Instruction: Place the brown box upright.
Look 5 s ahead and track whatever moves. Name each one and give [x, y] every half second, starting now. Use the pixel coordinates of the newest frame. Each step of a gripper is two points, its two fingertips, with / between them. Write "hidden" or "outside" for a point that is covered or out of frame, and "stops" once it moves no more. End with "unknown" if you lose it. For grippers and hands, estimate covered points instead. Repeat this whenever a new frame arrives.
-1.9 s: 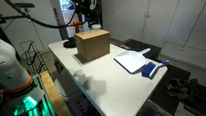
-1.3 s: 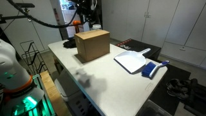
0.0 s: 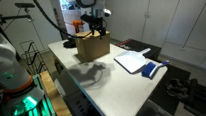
gripper: [101, 39]/[93, 35] [102, 41]/[94, 37] [103, 42]/[96, 37] [104, 43]/[97, 39] [105, 45]/[98, 40] [103, 40]/[96, 35] [101, 41]/[94, 35] [103, 43]/[97, 39] [106, 46]/[99, 41] [108, 48]/[100, 43] [109, 50]/[101, 45]

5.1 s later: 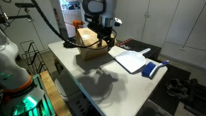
brown cardboard box: [95, 43] [95, 43] [96, 43] [96, 44] [97, 49] stops
gripper: [108, 51]/[101, 45] [108, 52]/[100, 47] [108, 53]/[100, 47] [106, 55]/[99, 49] [106, 56]/[98, 50] [105, 56]/[98, 50] [98, 38]/[90, 33] [96, 25]/[89, 24] [100, 30]/[94, 31] [100, 33]/[94, 34] [100, 35]/[95, 36]

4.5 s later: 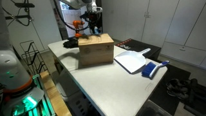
brown cardboard box: [96, 49] [96, 49] [97, 49] [96, 48] [93, 43] [89, 41] [88, 41] [90, 43] [91, 44] [92, 45] [93, 45]
gripper: [100, 33]/[95, 34] [100, 34]/[95, 36] [99, 36]/[95, 37] [98, 34]/[96, 35] [95, 31]/[94, 32] [91, 29]/[91, 30] [92, 29]/[92, 29] [96, 31]/[96, 31] [98, 31]/[94, 29] [99, 18]/[91, 17] [95, 9]/[87, 8]

